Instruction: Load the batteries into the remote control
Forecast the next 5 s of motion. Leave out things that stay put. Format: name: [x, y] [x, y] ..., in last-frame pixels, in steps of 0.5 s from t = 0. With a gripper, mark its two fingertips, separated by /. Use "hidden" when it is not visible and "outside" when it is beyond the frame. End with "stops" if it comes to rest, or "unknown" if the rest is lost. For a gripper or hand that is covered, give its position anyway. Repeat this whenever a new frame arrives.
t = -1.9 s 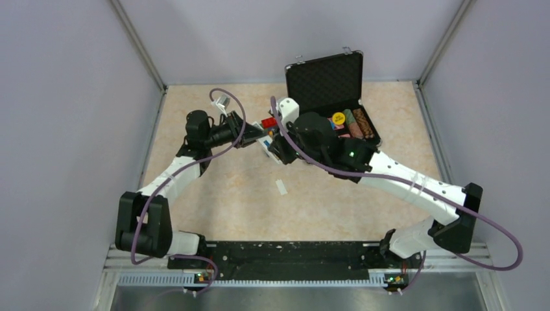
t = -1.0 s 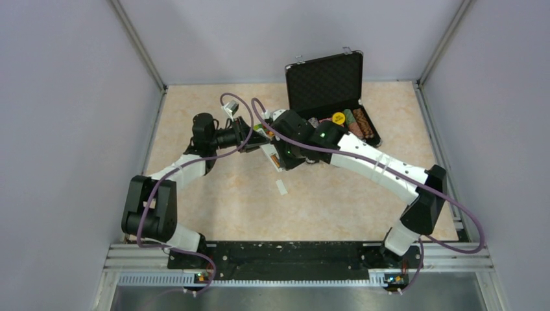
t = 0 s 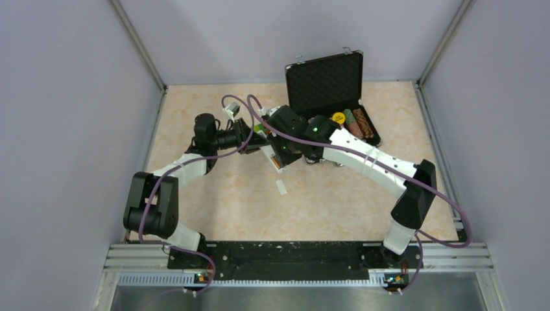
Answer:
robot's right gripper: [280, 161]/[283, 159] [279, 157]/[291, 152] [292, 159]/[298, 155] [287, 159]/[290, 156] [286, 160]/[288, 158] [286, 160]/[288, 159] [285, 158]/[287, 156] [288, 158]/[292, 155] [287, 165]/[289, 163] stops

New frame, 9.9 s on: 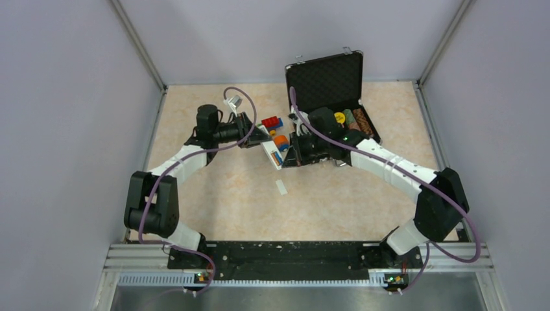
white remote control: [271, 148] [270, 148] [271, 147] [273, 139] [273, 120] [270, 108] [269, 109] [268, 110] [267, 110] [267, 115] [257, 136]
orange battery: [275, 158] [274, 159] [275, 157] [278, 148] [281, 127] [280, 114] [279, 114] [278, 116] [276, 116] [276, 121] [265, 142]
blue battery: [278, 157] [277, 158] [278, 156] [280, 146] [283, 125] [281, 111] [280, 111] [279, 113] [278, 113] [278, 119] [267, 139]
robot's left gripper: [271, 139]/[272, 137] [270, 139]/[271, 138] [269, 137]/[270, 136] [271, 132]/[272, 131] [267, 109]/[268, 107] [263, 100]/[263, 96] [263, 102]/[263, 98] [262, 104]/[262, 101] [261, 104]/[261, 101] [261, 107]/[261, 105] [248, 122]/[250, 119]
robot's right gripper: [283, 165]/[283, 164] [282, 165]/[282, 165] [280, 169]/[281, 169] [292, 167]/[293, 167] [288, 133]/[299, 135] [290, 115]/[297, 125] [287, 111]/[290, 117] [285, 113]/[286, 116] [284, 114]/[285, 116] [285, 118]/[292, 125] [292, 130]/[304, 132]

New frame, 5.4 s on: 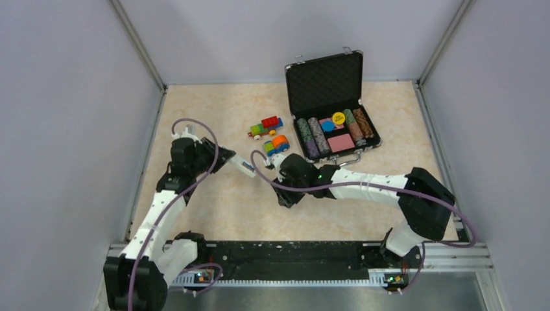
white remote control: [239, 162] [240, 179] [245, 190] [240, 190] [238, 194] stops
orange battery: [248, 168] [248, 185] [253, 195] [250, 194] stops
blue battery: [248, 167] [249, 183] [254, 192] [250, 191] [248, 194] stops
robot's left gripper: [230, 155]/[233, 152] [231, 173]/[233, 170] [238, 183]/[240, 181] [230, 186]/[235, 179] [221, 198]/[228, 185] [211, 207]/[218, 192] [222, 195]/[229, 181] [239, 184]/[246, 173] [252, 176]/[261, 166] [260, 176]/[268, 169] [266, 173]/[266, 173]
robot's right gripper: [280, 202]/[286, 196] [279, 195]/[289, 184] [280, 196]/[288, 190] [282, 195]/[289, 190] [282, 194]/[288, 189] [280, 194]/[289, 189] [283, 192]/[288, 190] [285, 189]/[290, 187] [278, 184]/[282, 182] [271, 185]/[275, 182] [269, 184]/[275, 181]

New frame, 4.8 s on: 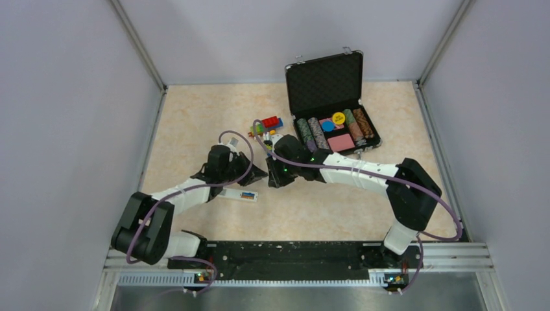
white battery cover: [266, 176] [270, 171] [270, 168] [270, 167] [268, 167] [270, 165] [258, 190] [249, 198] stops
robot's left gripper: [267, 174]/[267, 174] [264, 166]/[264, 166] [267, 163]/[267, 163] [266, 163]/[266, 163] [265, 164]/[265, 164] [230, 169]/[240, 155] [202, 194]/[218, 183] [211, 196]/[224, 185] [211, 191]/[223, 180] [220, 192]/[231, 180] [224, 195]/[234, 181]
robot's right gripper: [270, 184]/[273, 182] [272, 181]/[282, 171] [271, 182]/[276, 166] [268, 173]/[270, 166] [266, 168]/[266, 167] [269, 164]/[269, 163] [259, 192]/[259, 192] [249, 194]/[249, 195] stops

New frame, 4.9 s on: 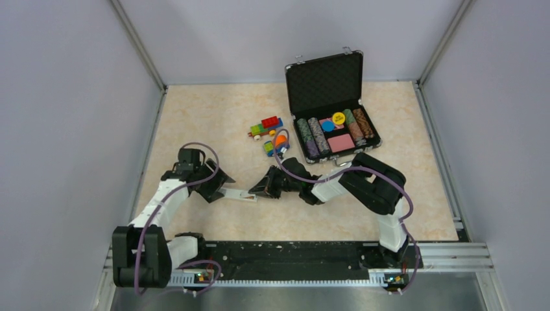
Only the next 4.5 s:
robot's left gripper: [223, 194]/[233, 181] [232, 196]/[240, 181] [235, 196]/[242, 181] [239, 196]/[245, 181] [240, 193]/[245, 178] stops
robot's right gripper: [250, 191]/[250, 191] [250, 192]/[251, 192] [250, 192]/[250, 193] [251, 194]/[251, 194] [251, 194]/[251, 194] [250, 193]/[251, 194] [249, 193]/[253, 194] [249, 192]/[254, 194] [248, 191]/[256, 193] [256, 196]/[265, 198]

